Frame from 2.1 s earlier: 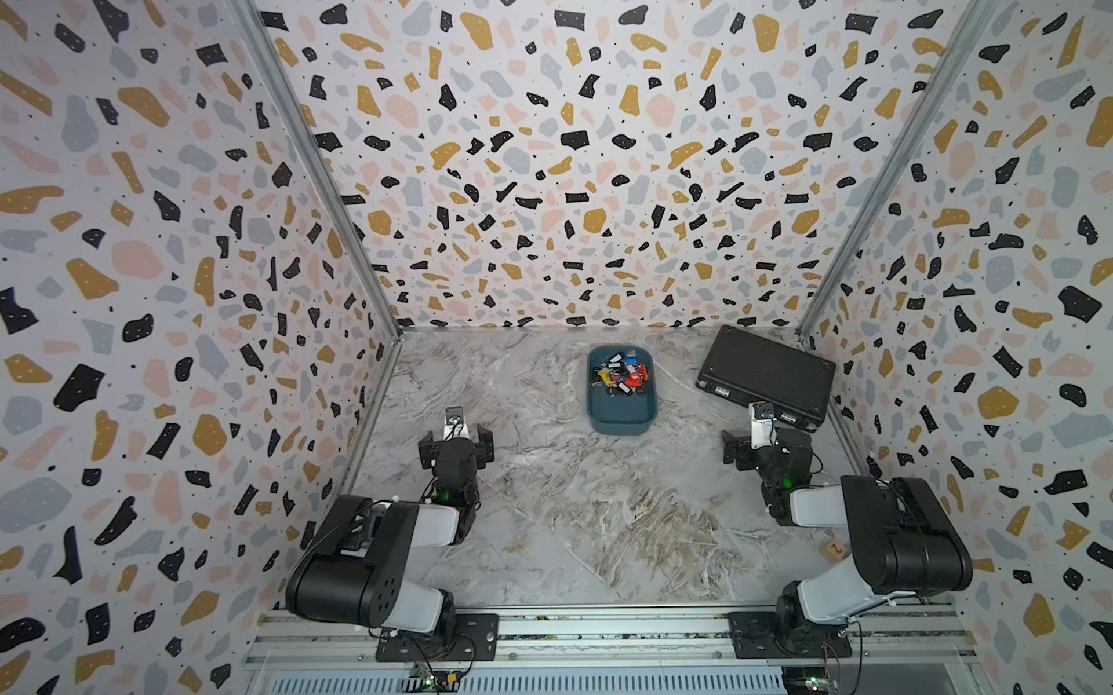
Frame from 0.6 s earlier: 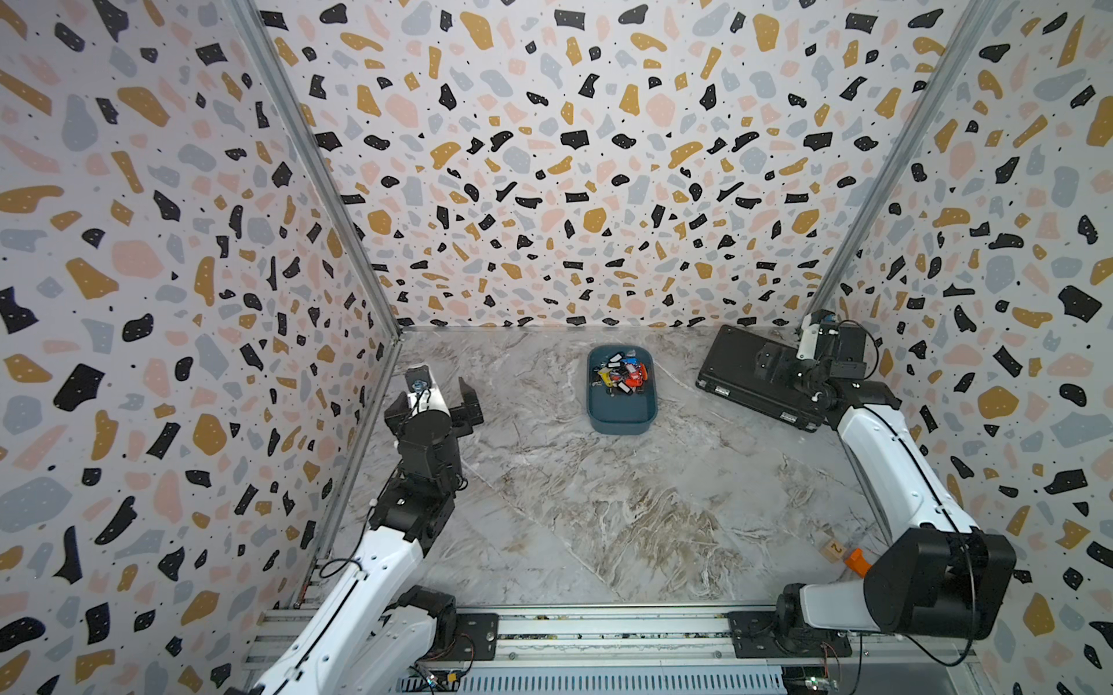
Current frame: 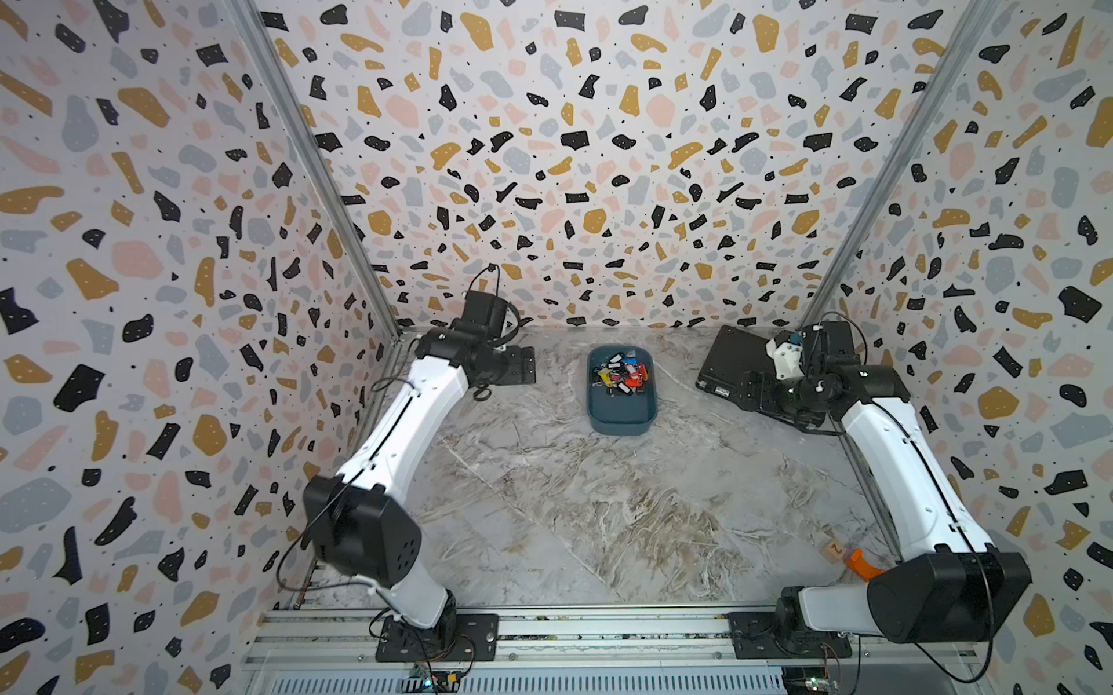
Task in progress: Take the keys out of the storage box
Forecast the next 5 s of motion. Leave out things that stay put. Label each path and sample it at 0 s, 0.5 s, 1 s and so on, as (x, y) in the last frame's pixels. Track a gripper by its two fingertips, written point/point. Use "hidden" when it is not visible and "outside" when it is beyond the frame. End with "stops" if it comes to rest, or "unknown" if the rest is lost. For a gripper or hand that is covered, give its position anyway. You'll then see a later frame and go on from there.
teal storage box: (621, 389) (621, 389) (621, 390) (621, 391) (619, 407) (613, 446) (608, 489) stops
key with black tag: (624, 387) (624, 387) (624, 387) (623, 387) (622, 404) (620, 445) (616, 488) (610, 495) stops
key with red tag: (633, 374) (633, 374) (633, 374) (633, 374) (633, 389) (632, 427) (624, 464) (616, 469) (616, 469) hidden hidden
key with blue tag: (617, 368) (617, 368) (617, 368) (617, 368) (616, 383) (613, 420) (605, 459) (596, 464) (596, 464) (596, 464) hidden
key with black tag: (614, 360) (614, 360) (615, 360) (617, 360) (617, 374) (614, 410) (606, 447) (596, 453) stops
key with red tag: (633, 382) (633, 382) (633, 382) (633, 382) (633, 399) (632, 440) (625, 481) (617, 488) stops
left gripper: (534, 351)/(534, 381) (602, 360)/(598, 381) (599, 370)/(592, 384) (596, 380)/(586, 387) (592, 401)/(580, 404) (584, 439)/(573, 441) (576, 493)/(565, 493) (575, 500)/(565, 508) (564, 486)/(560, 506) (530, 482)/(536, 505) (527, 485)/(536, 511)
right gripper: (744, 377)/(741, 403) (737, 407)/(741, 426) (737, 411)/(740, 429) (736, 415)/(740, 432) (733, 422)/(736, 440) (727, 434)/(727, 453) (687, 475)/(689, 495) (655, 490)/(660, 510) (627, 482)/(637, 496) (605, 483)/(619, 488) (607, 483)/(619, 485)

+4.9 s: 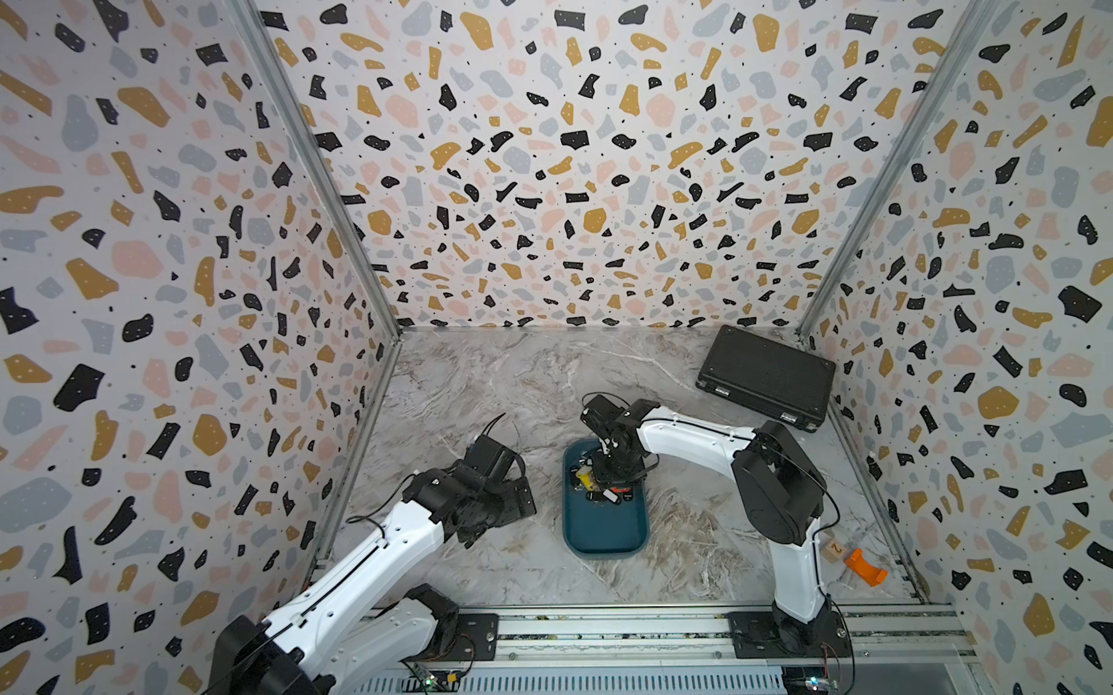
key with black tag: (610, 495) (612, 497) (612, 499) (612, 500) (612, 500) (612, 502) (616, 499) (613, 493) (616, 508) (623, 493) (659, 455)
right gripper: (607, 483)/(619, 485) (607, 483)/(617, 485) (606, 484)/(617, 485) (605, 485)/(616, 485) (605, 485)/(614, 485) (607, 485)/(613, 485) (611, 481)/(616, 481) (608, 477)/(613, 478) (608, 491)/(614, 492) (617, 472)/(622, 474) (652, 438)/(657, 441)

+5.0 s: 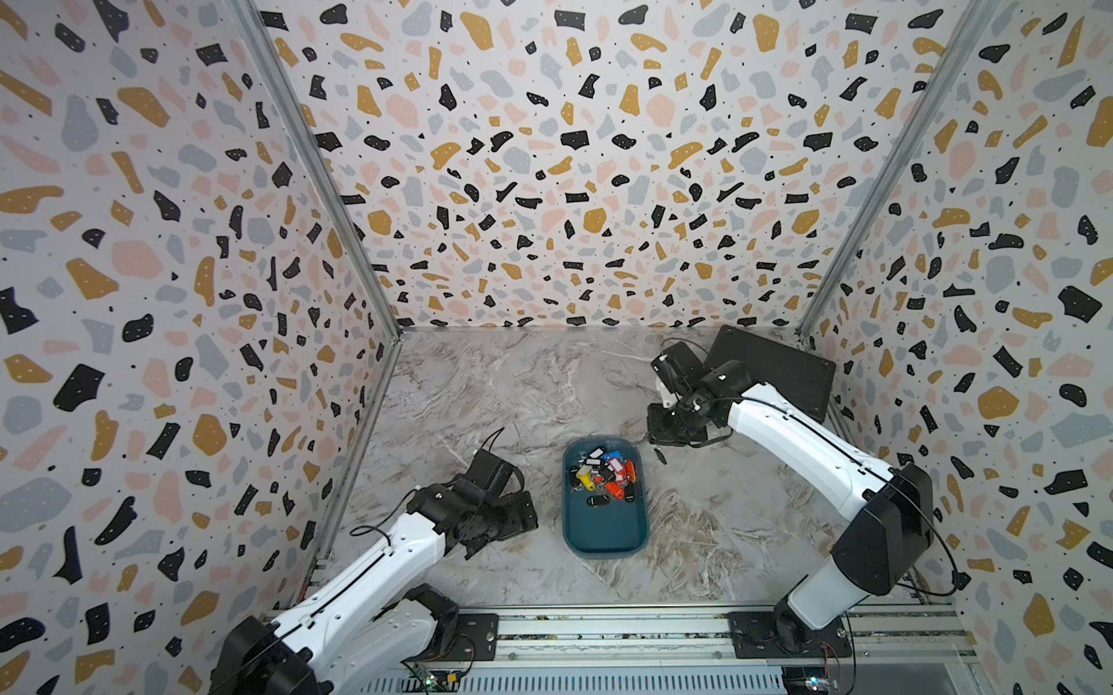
key with black tag: (659, 455) (692, 477) (715, 492) stops
key with red tag: (616, 469) (616, 469) (616, 469) (616, 469) hidden hidden hidden hidden hidden (637, 473) (683, 465)
right gripper: (652, 438)/(657, 441) (673, 445)/(680, 454) (671, 454)/(680, 467) (617, 474)/(628, 483) (604, 473)/(616, 480) (599, 470)/(611, 477) (598, 468)/(610, 475) (602, 472)/(610, 476) (605, 470)/(610, 472) (629, 463)/(633, 465) (687, 455)/(691, 458)

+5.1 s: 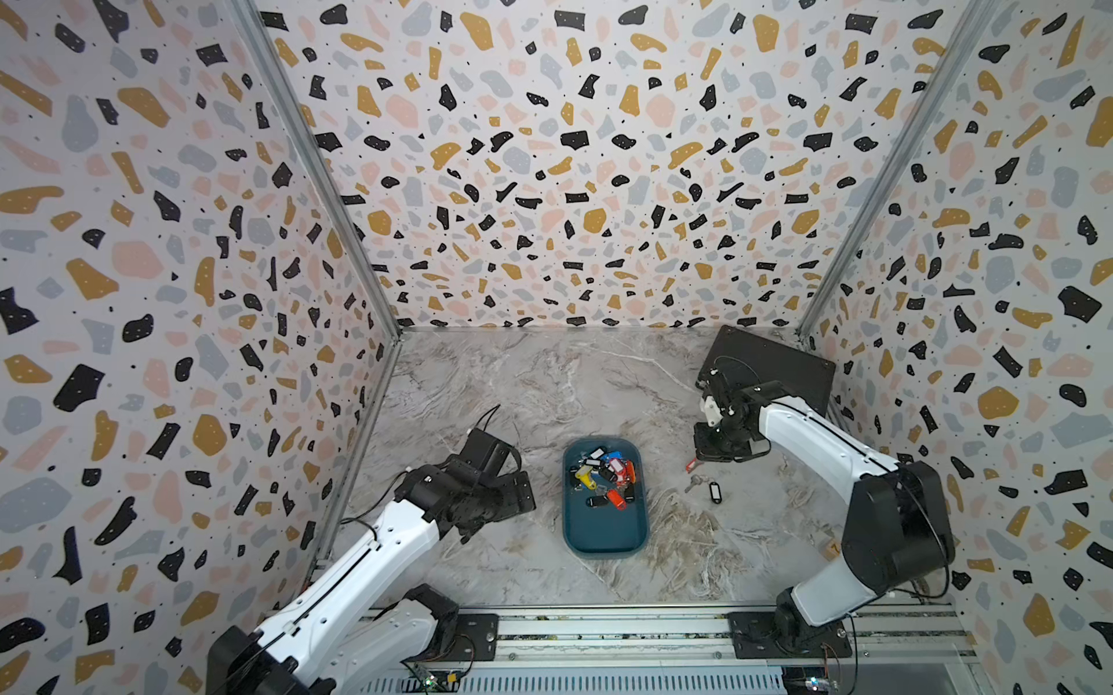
left gripper: (527, 476)/(534, 507) (539, 464)/(543, 497) (584, 462)/(577, 484) (613, 475)/(601, 488) (614, 475)/(599, 485) (607, 470)/(591, 476) (604, 469)/(591, 473) (601, 469)/(593, 472) (588, 465)/(582, 467) (557, 454)/(552, 457) (526, 443)/(521, 447)
right gripper: (699, 453)/(703, 457) (687, 440)/(690, 459) (717, 441)/(720, 458) (719, 452)/(722, 469) (720, 454)/(723, 472) (720, 456)/(723, 475) (720, 457)/(723, 477) (720, 458)/(723, 477) (719, 461)/(722, 480) (716, 468)/(720, 486) (714, 475)/(717, 492)

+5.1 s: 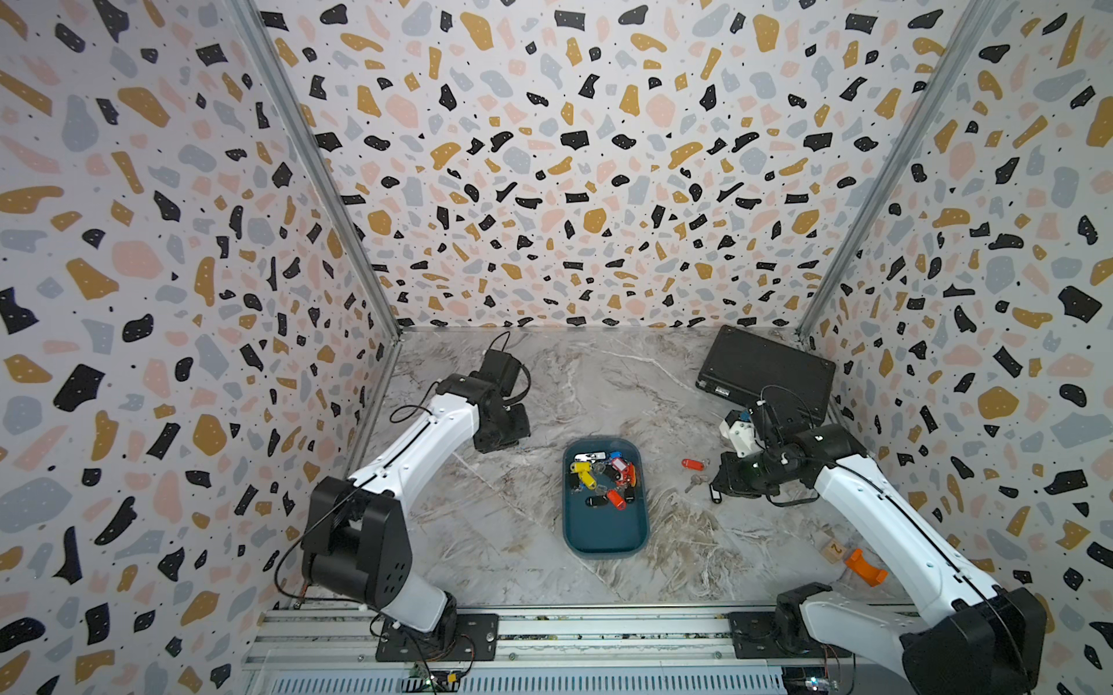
key with black tag: (586, 457) (586, 457) (586, 457) hidden hidden hidden hidden hidden hidden (661, 427) (656, 436)
right gripper: (713, 476)/(717, 493) (670, 480)/(676, 495) (626, 485)/(635, 496) (596, 492)/(607, 502) (583, 494)/(595, 503) (579, 487)/(591, 495) (582, 483)/(590, 489) (585, 480)/(590, 484) (586, 478)/(591, 481) (651, 430)/(655, 434) (670, 420)/(672, 430)

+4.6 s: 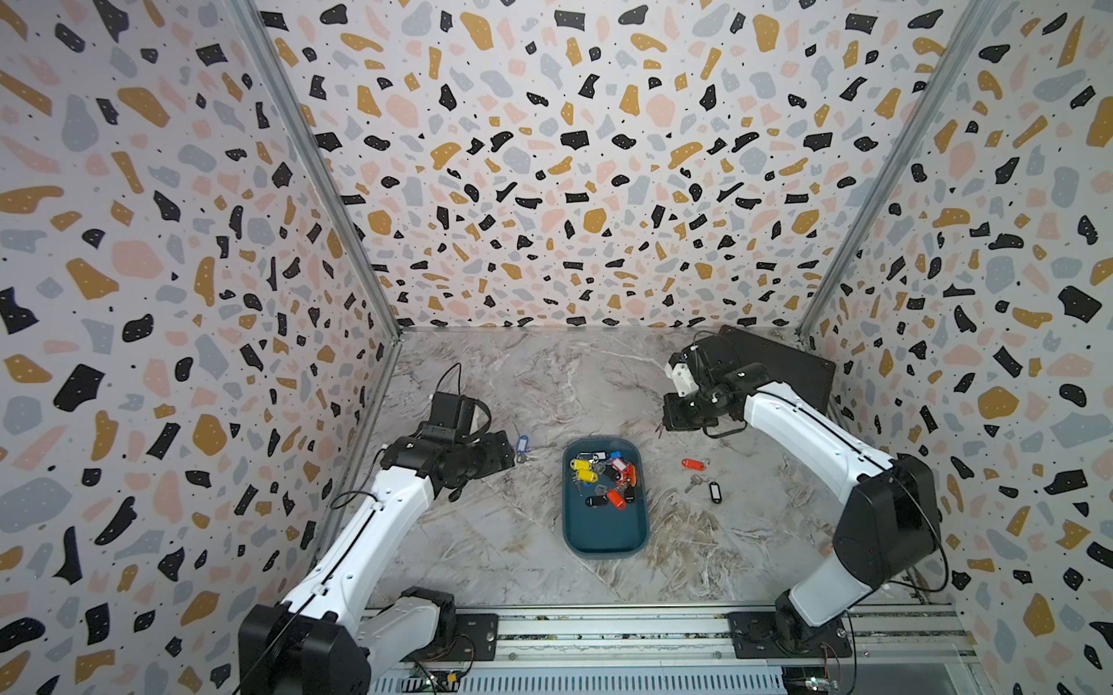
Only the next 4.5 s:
left gripper: (506, 436)/(513, 464) (512, 438)/(518, 466) (523, 445)/(527, 474) (607, 476)/(593, 504) (618, 491)/(594, 501) (617, 489)/(592, 491) (612, 484)/(592, 486) (608, 486)/(596, 487) stops
right gripper: (664, 420)/(668, 424) (671, 420)/(674, 432) (683, 422)/(685, 440) (687, 433)/(690, 447) (704, 441)/(708, 456) (713, 446)/(717, 461) stops

